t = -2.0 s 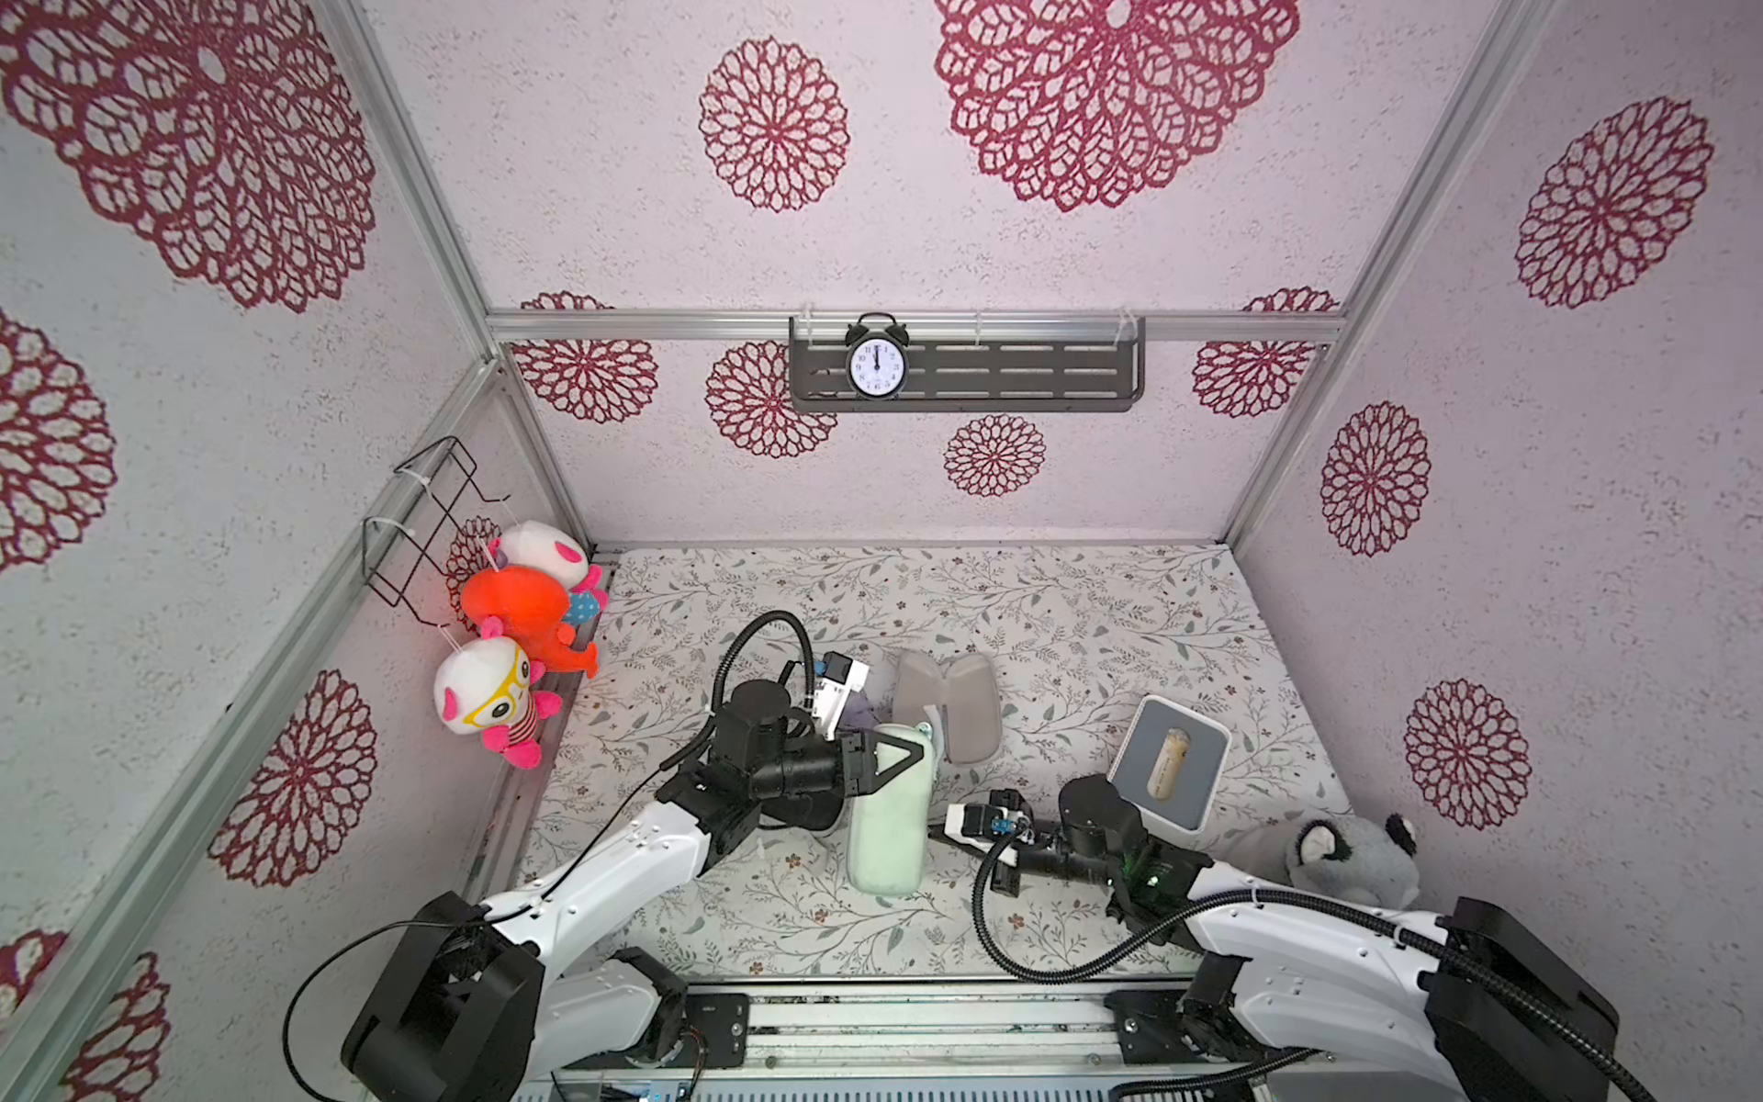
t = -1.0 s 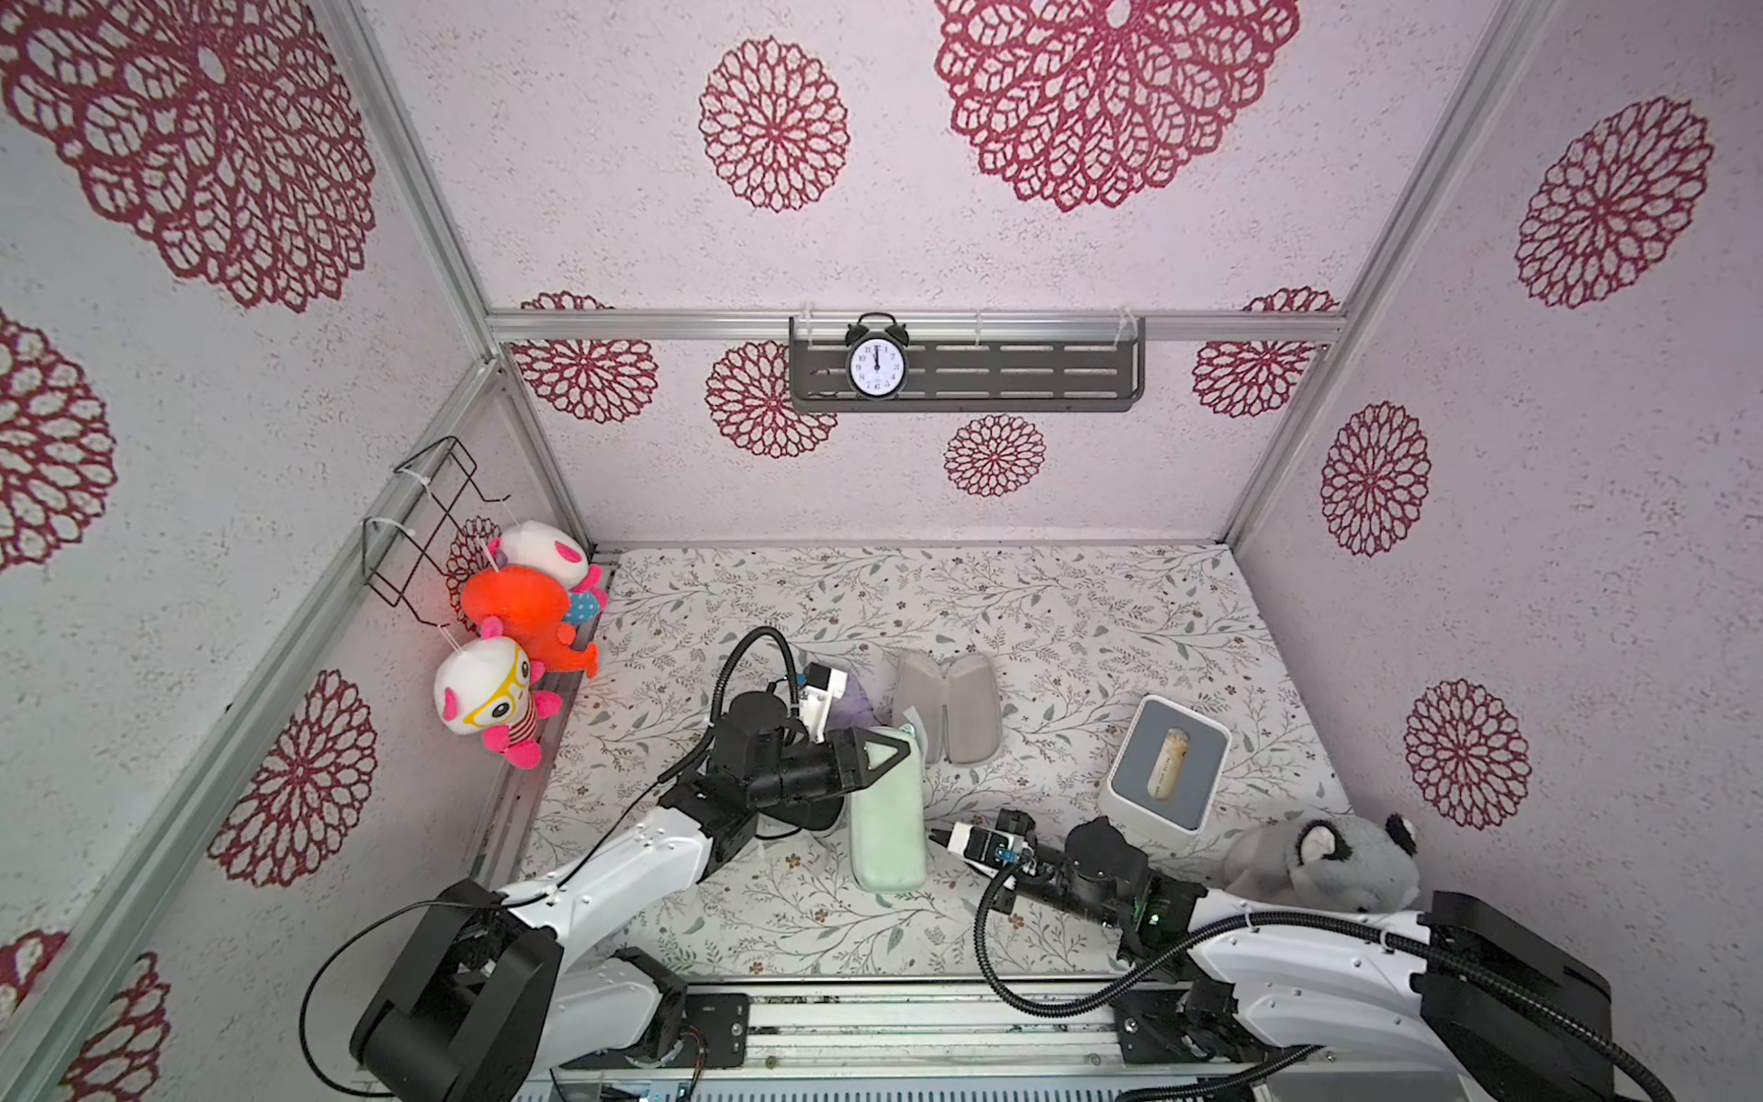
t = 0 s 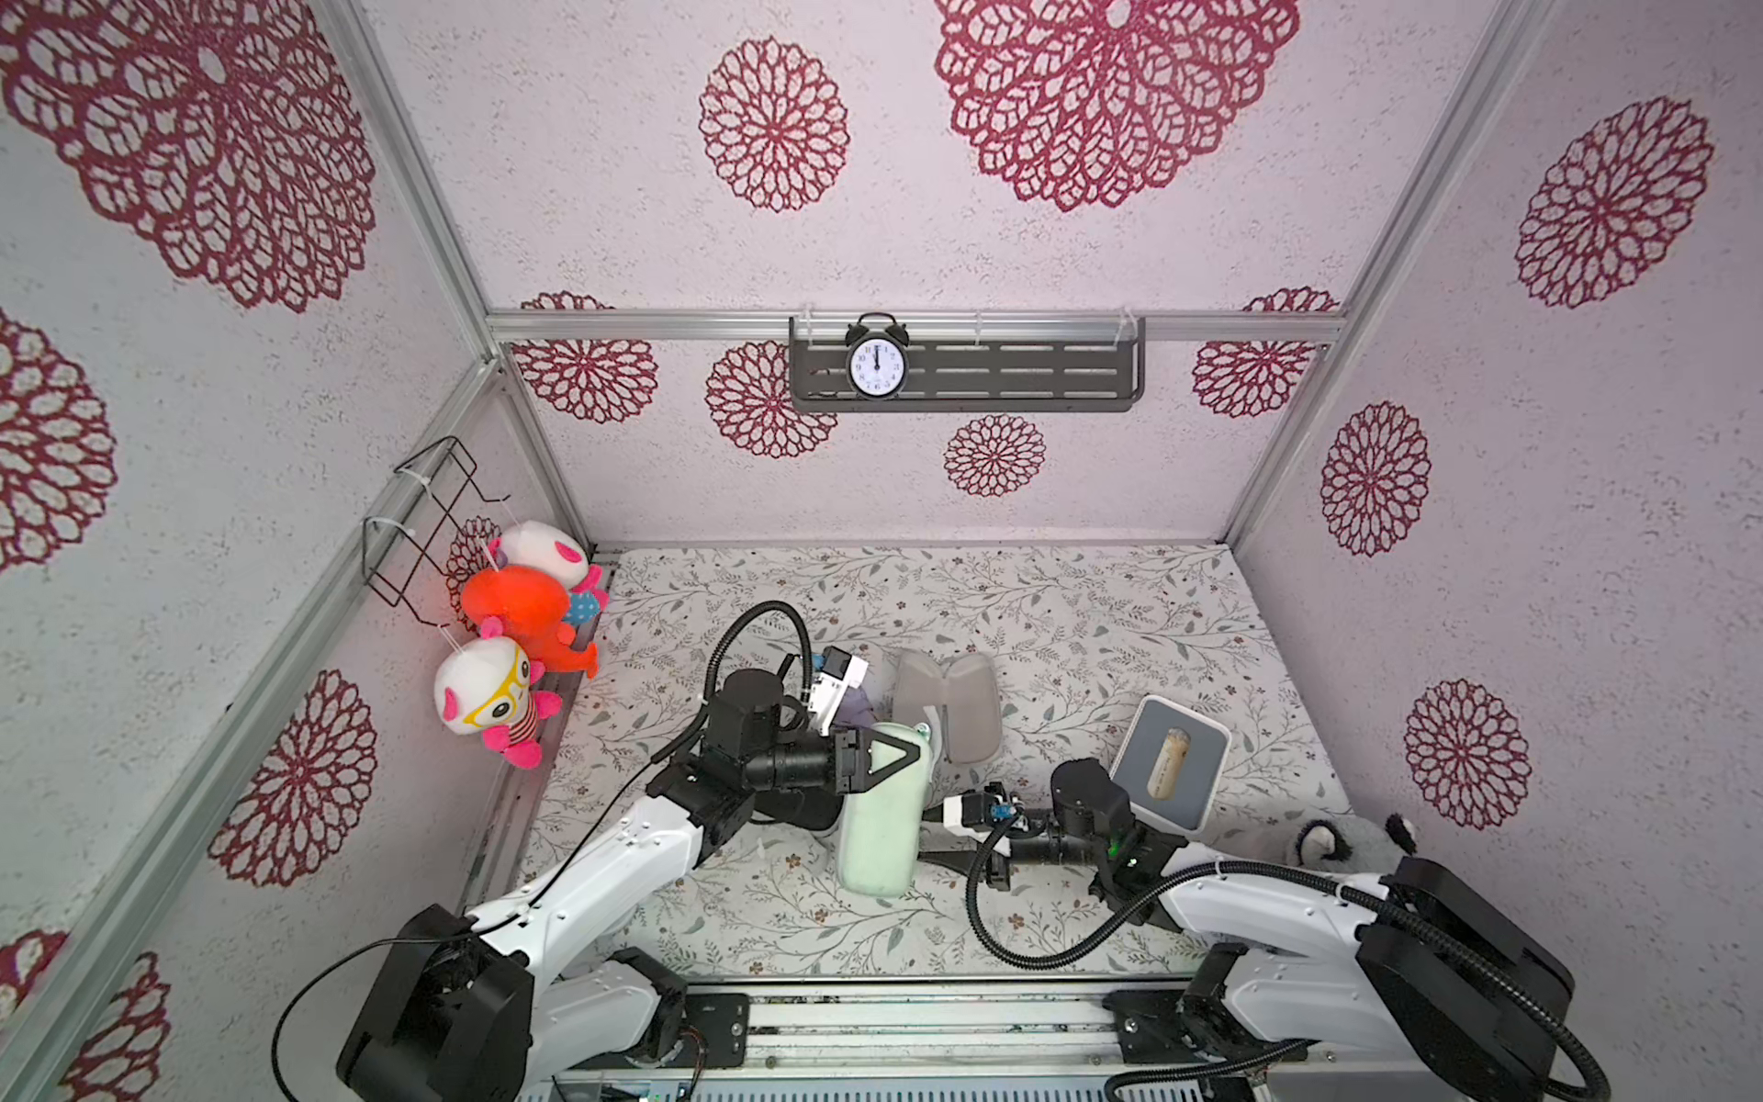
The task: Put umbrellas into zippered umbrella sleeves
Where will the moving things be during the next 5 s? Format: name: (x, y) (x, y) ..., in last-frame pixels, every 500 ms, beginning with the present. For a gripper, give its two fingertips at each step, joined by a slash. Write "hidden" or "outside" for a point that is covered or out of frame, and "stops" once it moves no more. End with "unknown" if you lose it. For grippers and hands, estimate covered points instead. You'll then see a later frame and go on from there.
mint green umbrella sleeve: (887, 807) (885, 812) (884, 813) (887, 808) (889, 803) (888, 791) (879, 782) (876, 777) (870, 774) stops
robot's left gripper: (905, 750)/(917, 754) (906, 757)/(918, 760) (907, 756)/(919, 760) (904, 752)/(917, 755) (904, 745)/(917, 746) (902, 734)/(916, 733) (883, 725)/(898, 723) (875, 720)/(891, 717) (857, 714)/(874, 712) (835, 717)/(854, 715) (835, 734)/(854, 731)
robot's right gripper: (914, 855)/(915, 817) (911, 850)/(911, 832) (913, 834)/(913, 830) (919, 820)/(920, 817) (920, 853)/(920, 850) (915, 878)/(915, 875) (907, 870)/(908, 867) (894, 869)/(894, 866) (876, 859)/(877, 856) (859, 854)/(860, 852) (853, 845)/(855, 843)

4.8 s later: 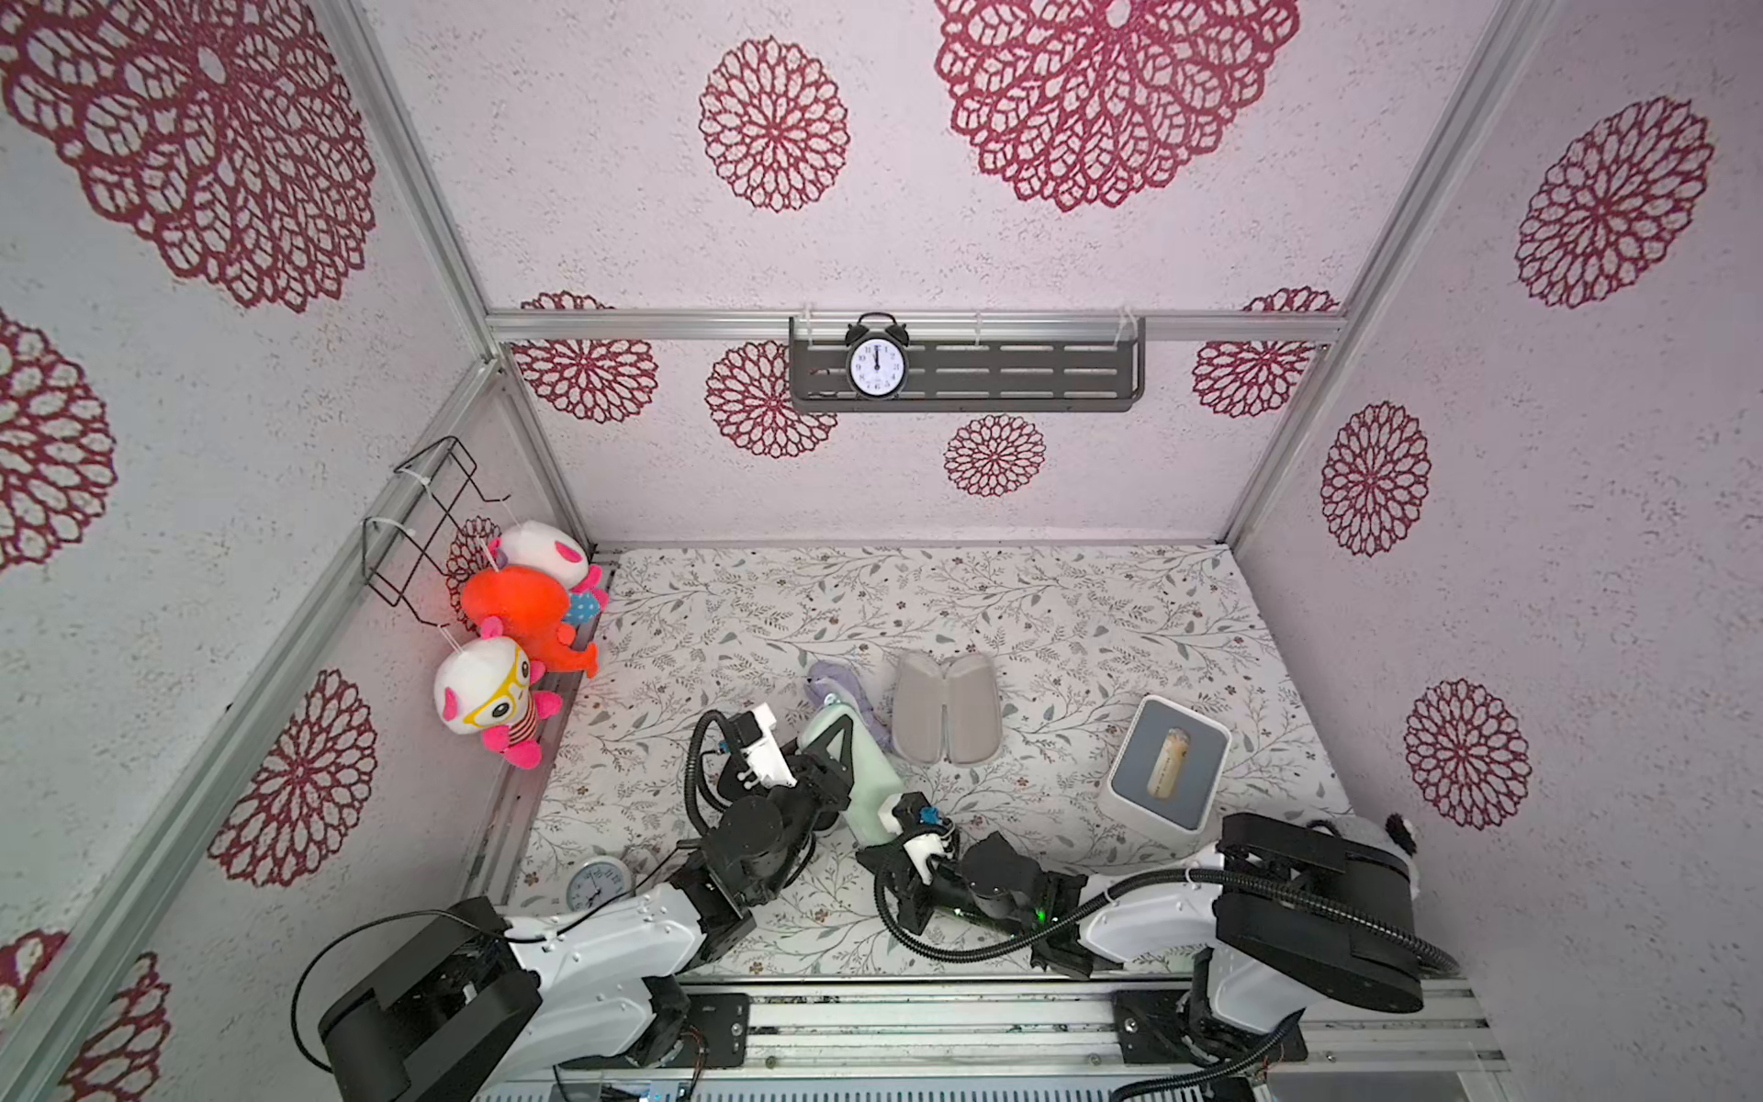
mint green umbrella sleeve: (859, 774) (862, 782) (895, 805) (934, 817) (961, 828) (983, 834) (991, 833) (987, 831) (980, 835) stops
robot's left gripper: (832, 726)/(851, 723) (843, 737)/(862, 733) (895, 789)/(913, 784) (895, 812)/(932, 805) (876, 786)/(921, 783) (935, 775)/(981, 797) (953, 815)/(995, 842) (968, 812)/(1000, 828) (960, 808)/(989, 818) (934, 811)/(960, 816) (926, 841)/(960, 850)
robot's right gripper: (858, 851)/(860, 849) (851, 831)/(853, 829) (898, 872)/(900, 871) (936, 852)/(938, 850) (972, 872)/(974, 871) (1026, 855)/(1028, 855) (1022, 860)/(1025, 859) (1002, 867)/(1004, 866) (950, 895)/(952, 893) (916, 902)/(917, 900) (964, 905)/(966, 904)

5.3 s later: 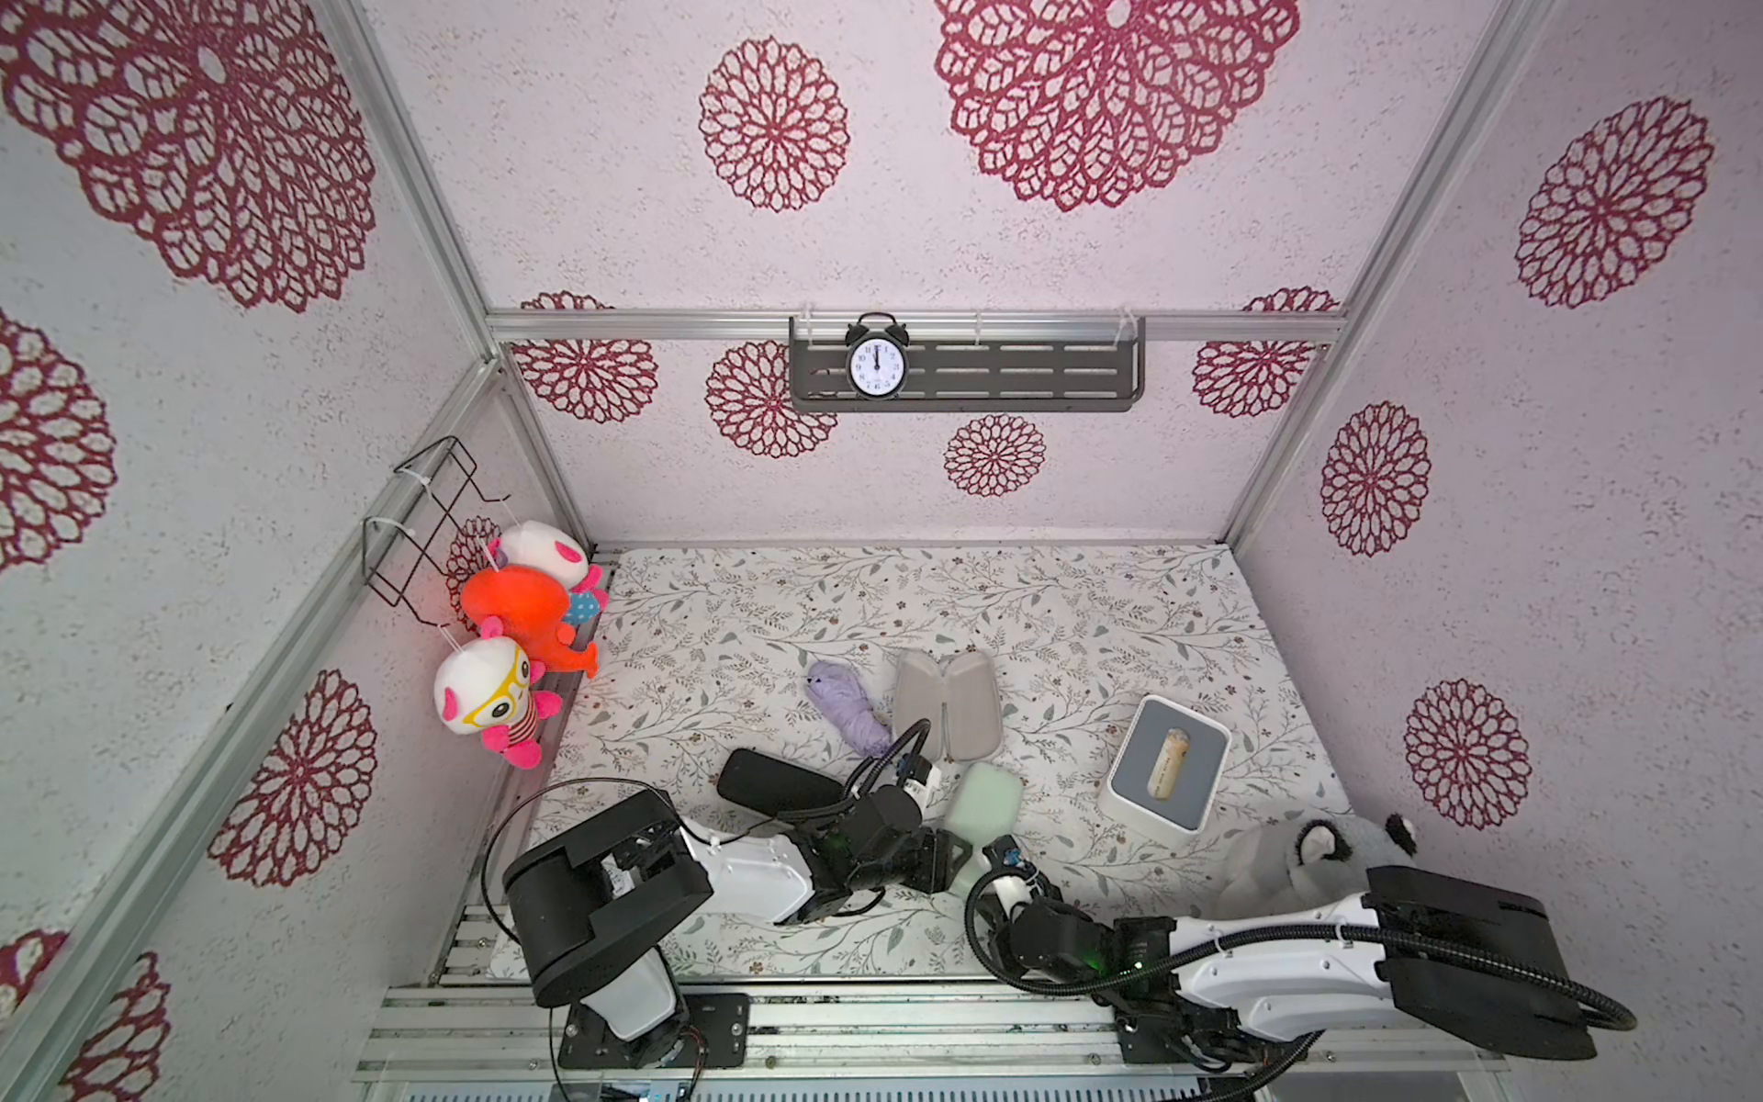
robot's left gripper: (940, 846)/(971, 855) (939, 852)/(962, 856) (946, 855)/(962, 856) (947, 854)/(968, 855) (935, 868)/(968, 882) (926, 909)/(951, 921) (930, 898)/(952, 908) (931, 896)/(947, 904) (939, 896)/(954, 903) stops

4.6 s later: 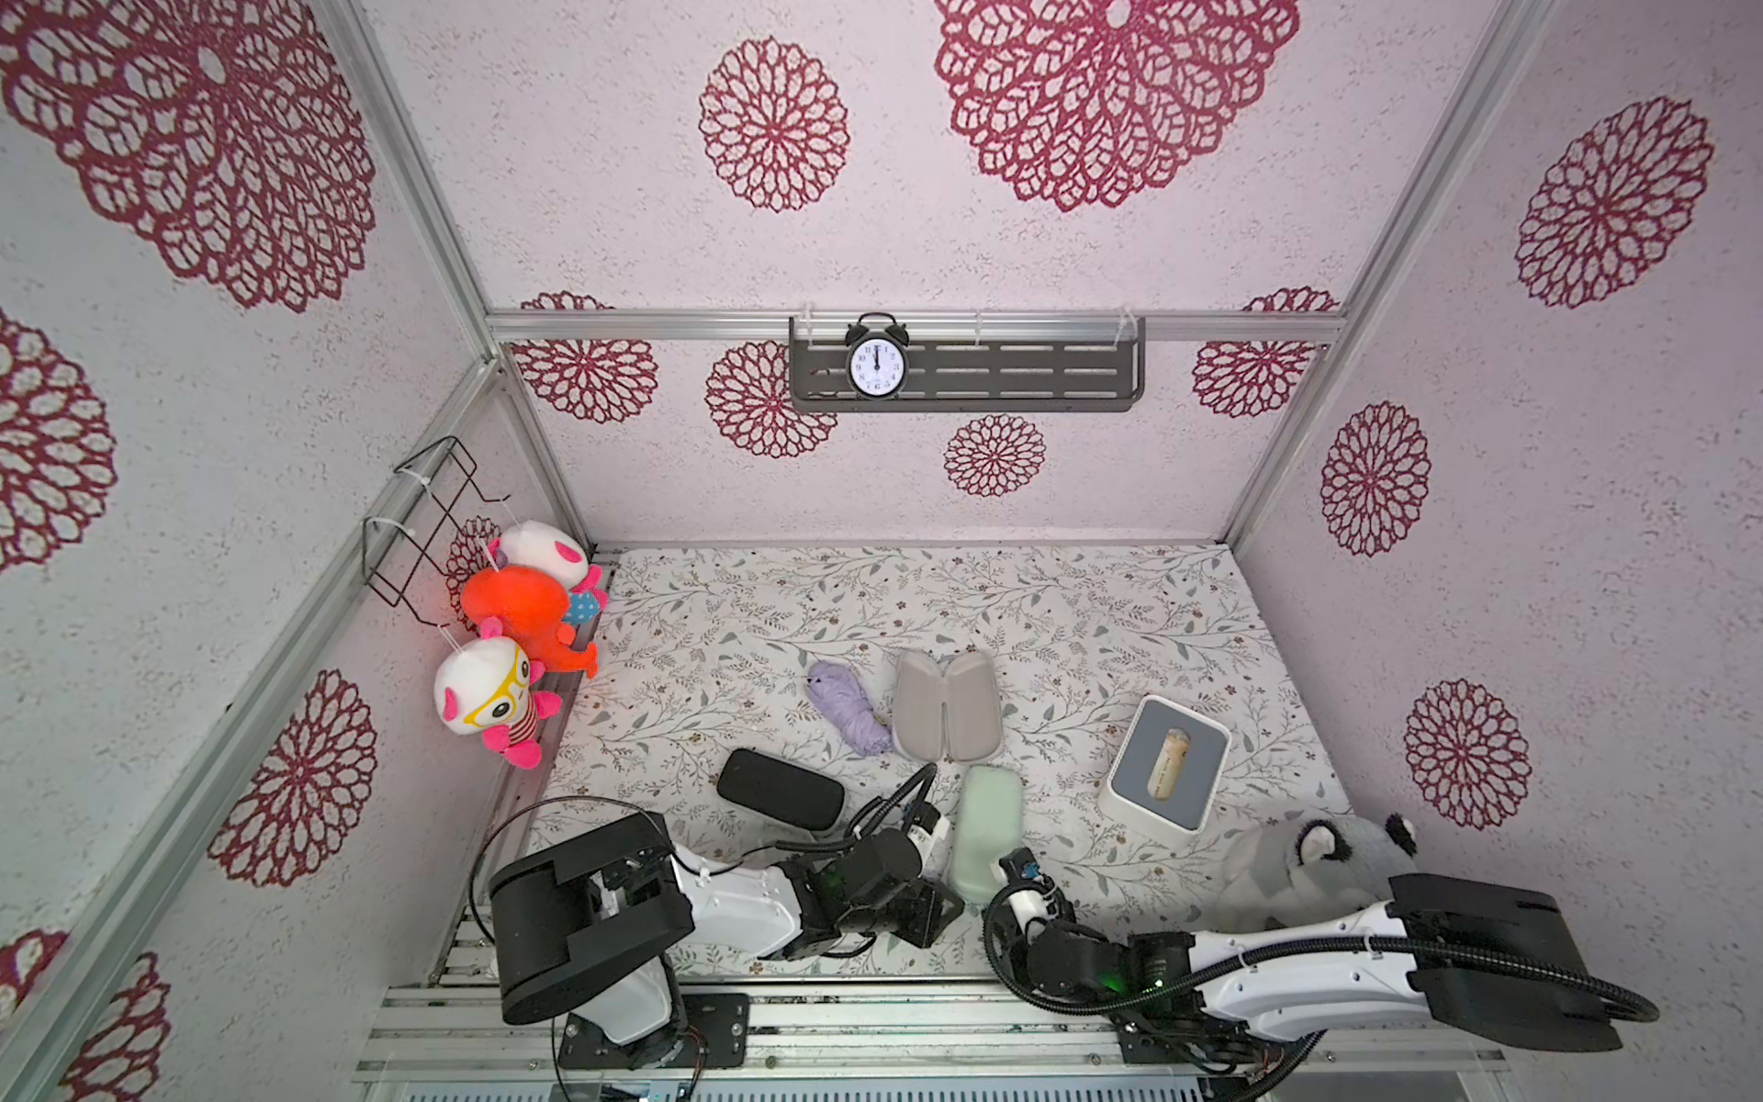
robot's left gripper: (947, 904)/(963, 911) (949, 895)/(966, 902) (954, 884)/(979, 894) (936, 868)/(978, 886) (939, 880)/(980, 906) (951, 895)/(982, 918) (956, 889)/(980, 906) (946, 893)/(976, 918) (950, 888)/(978, 910) (952, 880)/(981, 902) (949, 871)/(983, 896)

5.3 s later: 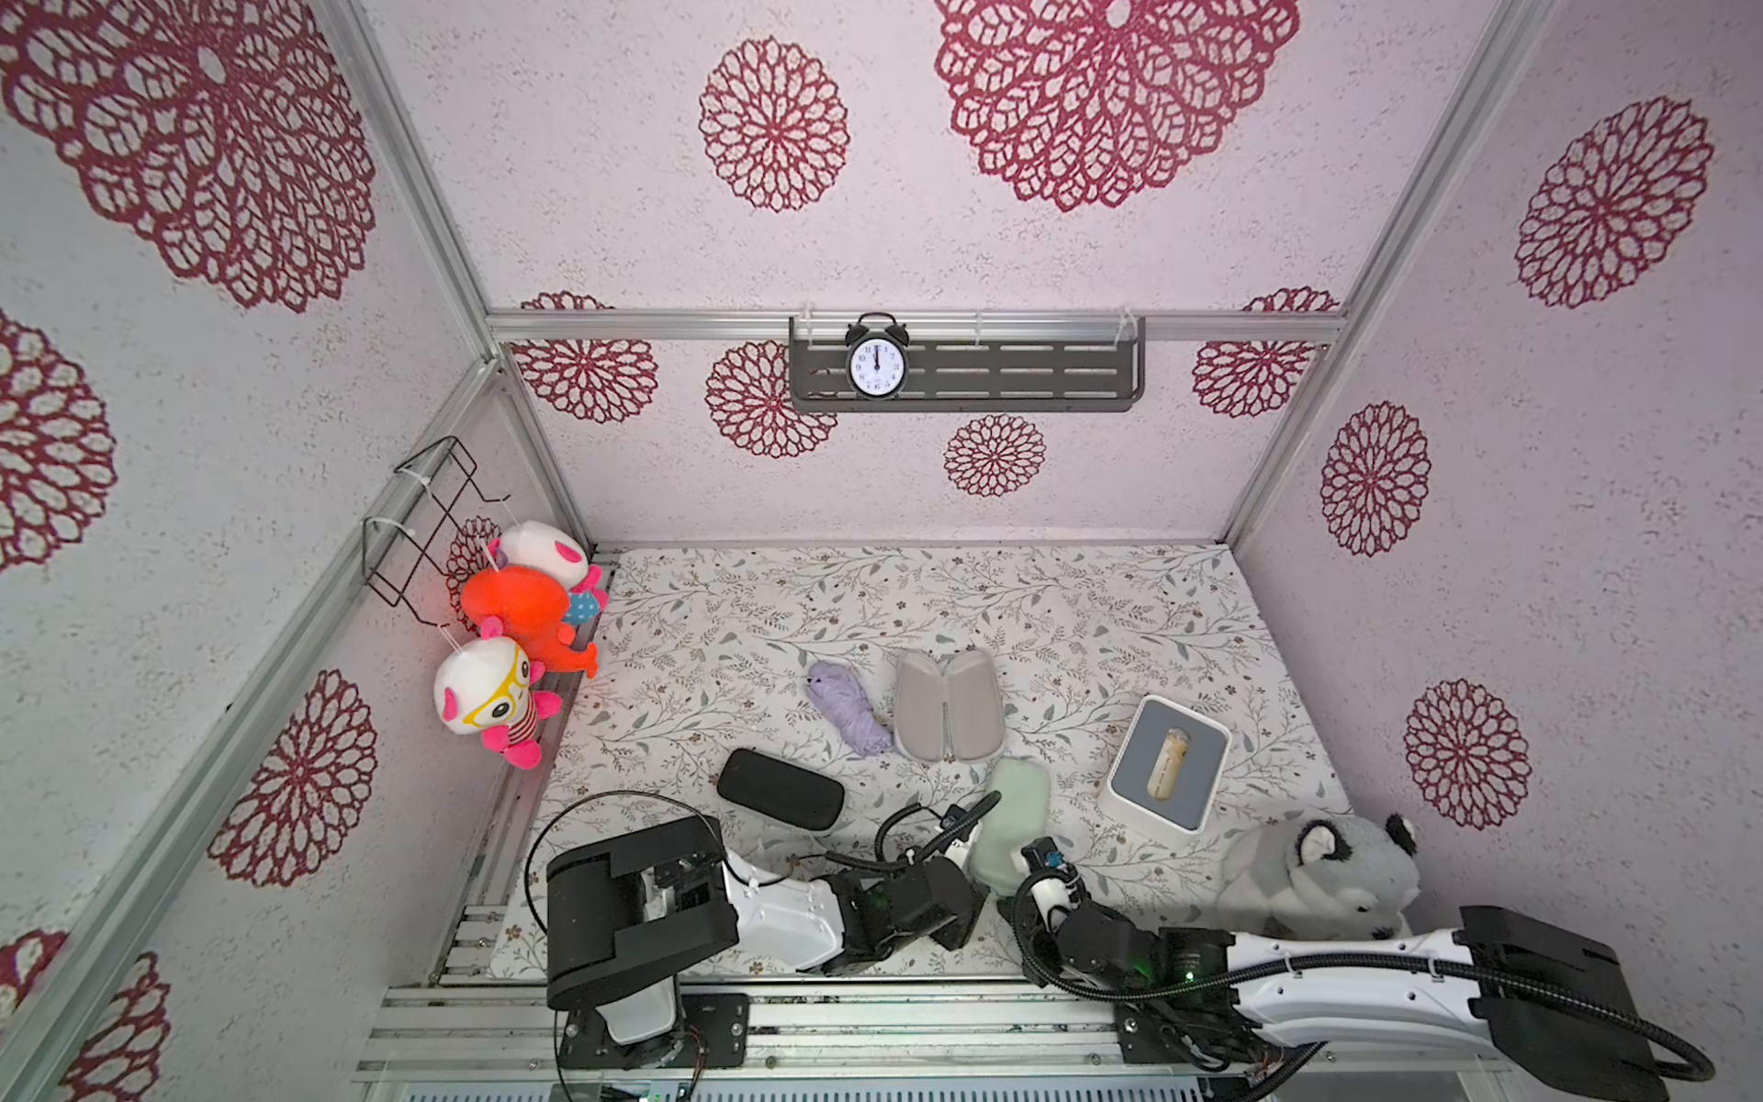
mint green umbrella sleeve: (1011, 824) (1033, 829) (1052, 835) (1059, 837) (1069, 835) (1072, 830) (1071, 826) (1069, 826) (1074, 823) (1064, 821) (1017, 828)
robot's left gripper: (945, 863)/(985, 891) (949, 854)/(994, 886) (948, 844)/(1004, 882) (947, 836)/(1007, 876) (980, 786)/(1039, 823) (1026, 796)/(1069, 821) (980, 831)/(1003, 842) (966, 819)/(1002, 839) (1020, 765)/(1064, 788) (1028, 801)/(1063, 819) (980, 856)/(1013, 872)
robot's right gripper: (999, 909)/(1001, 907) (1000, 907)/(1002, 905) (1006, 904)/(1008, 902) (1007, 895)/(1009, 894) (1013, 906)/(1015, 905) (1030, 901)/(1033, 901) (1027, 900)/(1029, 899) (1007, 906)/(1046, 894) (1068, 829)/(1140, 844) (1070, 807)/(1114, 822) (987, 804)/(1026, 805)

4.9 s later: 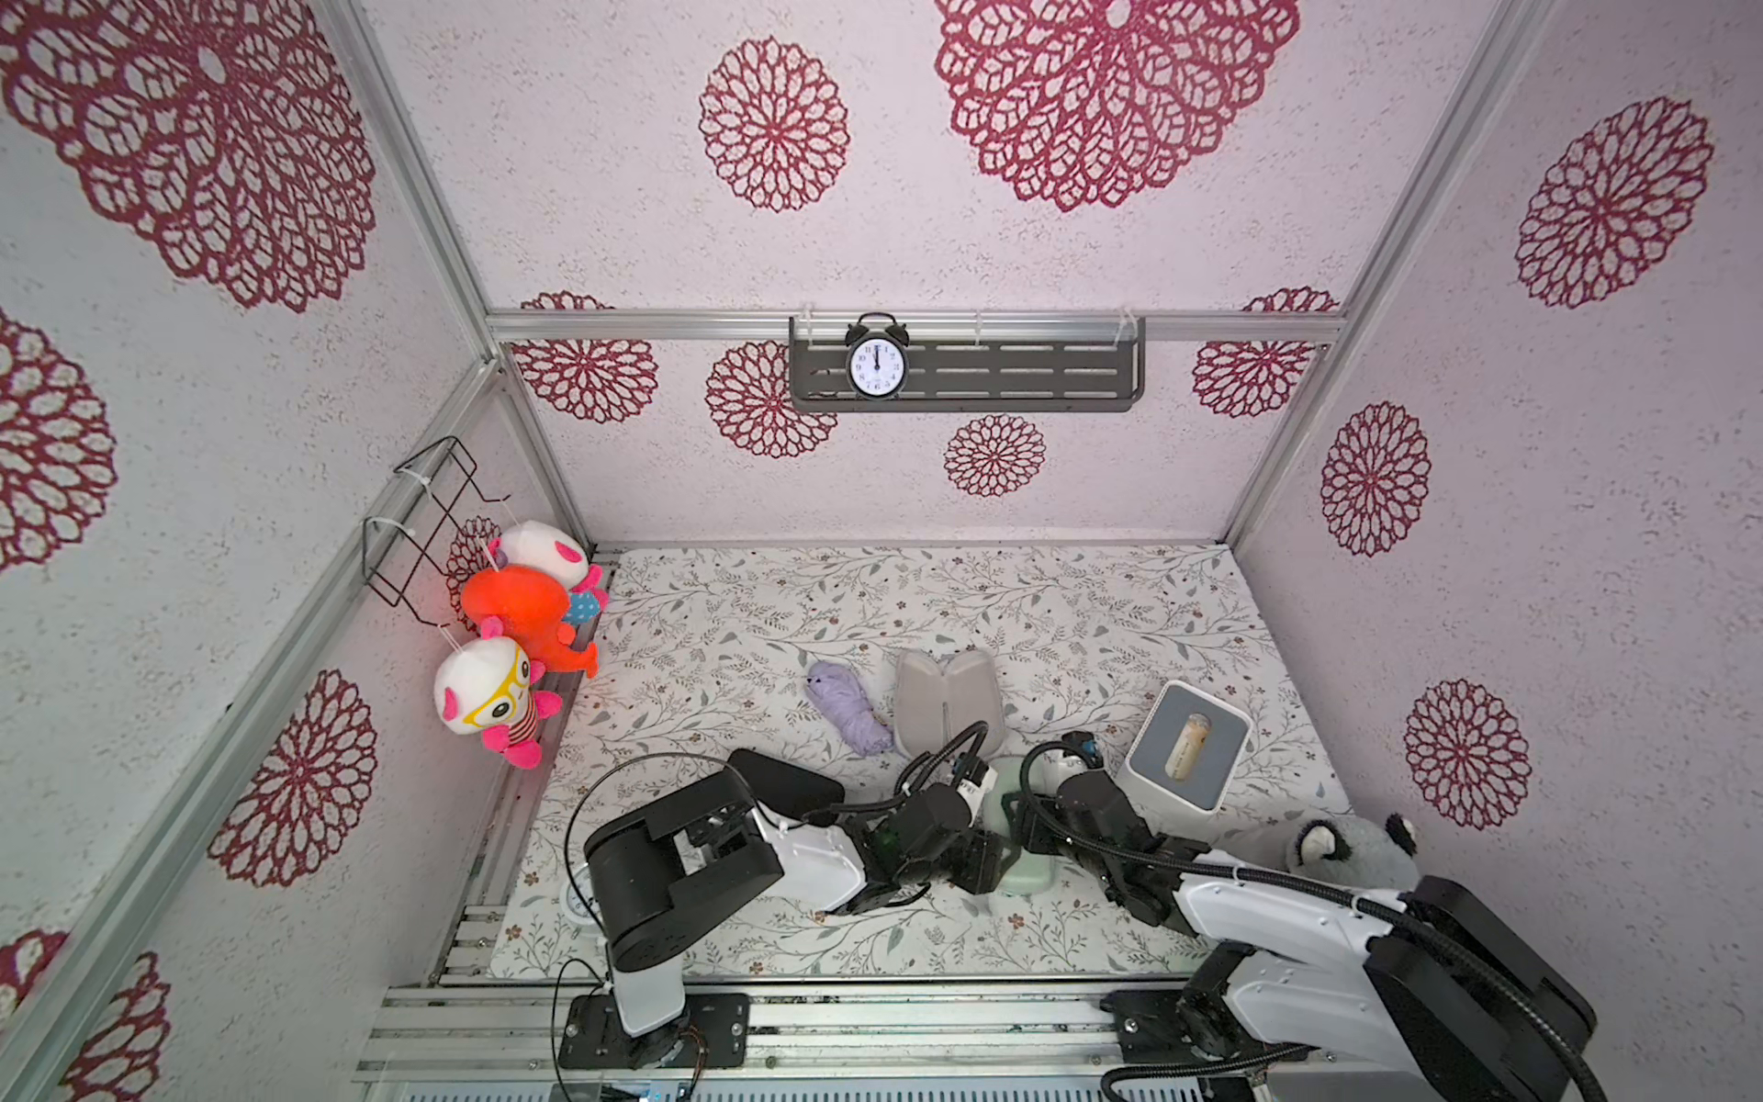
mint green umbrella sleeve: (1022, 824) (999, 844) (993, 839) (992, 835) (992, 835) (992, 835) (990, 833) (987, 830) (986, 829) (984, 823) (981, 815)
robot's left gripper: (989, 841)/(1021, 856) (961, 855)/(1001, 883) (971, 854)/(999, 903) (1017, 864)/(1036, 918) (1010, 877)/(1025, 929) (1005, 870)/(1019, 915) (1007, 874)/(1017, 905) (1006, 871)/(1016, 899) (1008, 868)/(1017, 892) (1008, 858)/(1018, 879) (998, 849)/(1007, 866)
robot's right gripper: (1004, 802)/(1043, 806) (980, 805)/(1019, 803) (984, 795)/(1017, 793) (978, 801)/(1006, 798) (978, 803)/(1004, 800) (977, 805)/(1004, 801) (975, 805)/(1001, 802) (974, 805)/(1000, 801) (976, 808)/(1001, 804) (991, 808)/(1018, 806) (1039, 832)/(1066, 835)

